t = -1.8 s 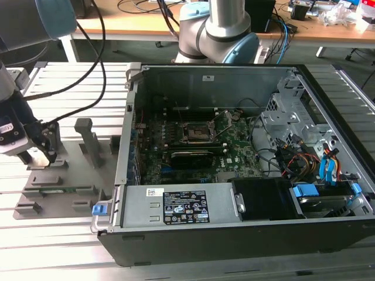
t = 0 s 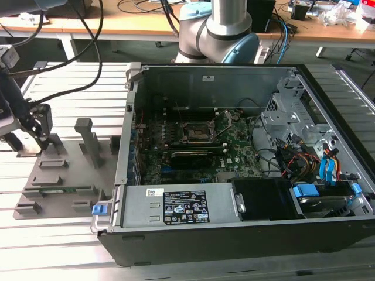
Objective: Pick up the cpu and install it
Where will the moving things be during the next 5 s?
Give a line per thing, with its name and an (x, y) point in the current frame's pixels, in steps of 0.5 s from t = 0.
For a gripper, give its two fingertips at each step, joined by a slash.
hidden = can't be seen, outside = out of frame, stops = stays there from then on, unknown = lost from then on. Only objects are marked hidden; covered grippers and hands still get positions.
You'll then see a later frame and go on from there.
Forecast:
square silver CPU: (30, 147) (28, 142) (25, 138) (23, 134) (21, 128) (18, 118) (15, 108) (11, 99) (7, 89) (3, 80) (3, 77)
gripper: (46, 150)/(23, 152) (44, 147)/(20, 149) (42, 144)/(18, 145) (40, 140)/(16, 142) (38, 133)/(13, 135) (36, 125)/(10, 127) (32, 115)/(6, 116) (27, 101)/(1, 103) (22, 89)/outside (20, 83)/outside (19, 82)/outside

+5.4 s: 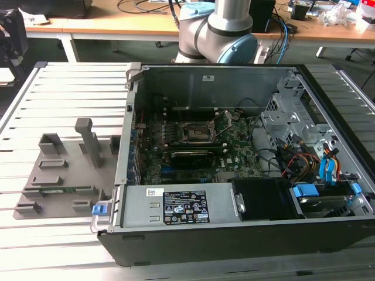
square silver CPU: (4, 77) (13, 77) (28, 76) (45, 76) (63, 76) (81, 76) (99, 76) (118, 77) (136, 77) (155, 77) (170, 77)
gripper: (21, 82)/outside (31, 82)/(3, 83) (46, 82)/(19, 83) (61, 82)/(34, 83) (78, 81)/(51, 82) (106, 81)/(80, 82) (122, 81)/(96, 82) (135, 80)/(109, 82) (149, 80)/(124, 81) (163, 80)/(138, 81) (180, 79)/(155, 81)

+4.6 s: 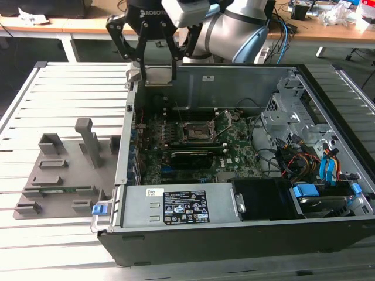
square silver CPU: (159, 77) (173, 77) (186, 78) (195, 80) (202, 82) (209, 84) (217, 89) (221, 92) (224, 95) stops
gripper: (168, 80)/(143, 81) (181, 79)/(156, 81) (196, 79)/(172, 81) (204, 82)/(181, 83) (213, 83)/(190, 84) (220, 85)/(197, 87) (226, 89)/(204, 90) (232, 92)/(209, 94) (234, 97)/(212, 98) (231, 95)/(210, 96) (230, 97)/(209, 98)

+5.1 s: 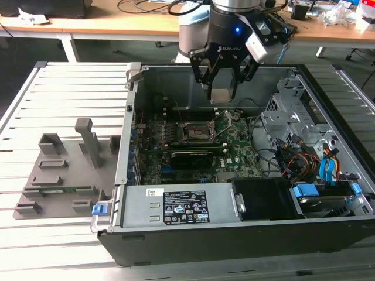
square silver CPU: (221, 96) (220, 101) (219, 104) (219, 104) (218, 104) stops
gripper: (230, 97)/(209, 99) (228, 103)/(208, 104) (228, 104)/(208, 106) (228, 105)/(208, 106) (228, 105)/(208, 106) (228, 105)/(208, 106) (228, 106)/(207, 105) stops

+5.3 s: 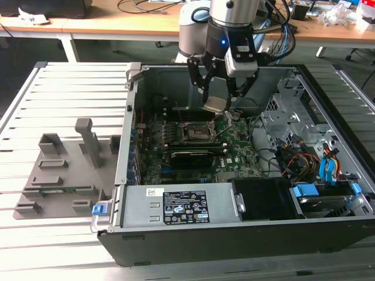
gripper: (226, 109)/(206, 104) (225, 109)/(206, 104) (225, 109)/(206, 103) (224, 110)/(206, 103) (223, 111)/(206, 102) (222, 111)/(206, 102) (221, 111)/(206, 102) stops

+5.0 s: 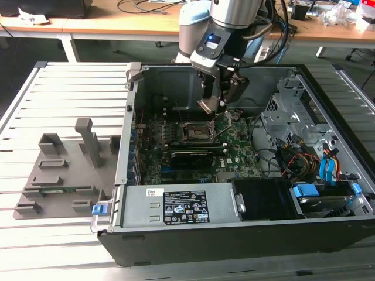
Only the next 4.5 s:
gripper: (219, 112)/(207, 100) (218, 112)/(207, 100) (217, 112)/(208, 100) (216, 112)/(208, 100) (215, 112)/(208, 99) (214, 112)/(209, 99) (213, 112)/(209, 99) stops

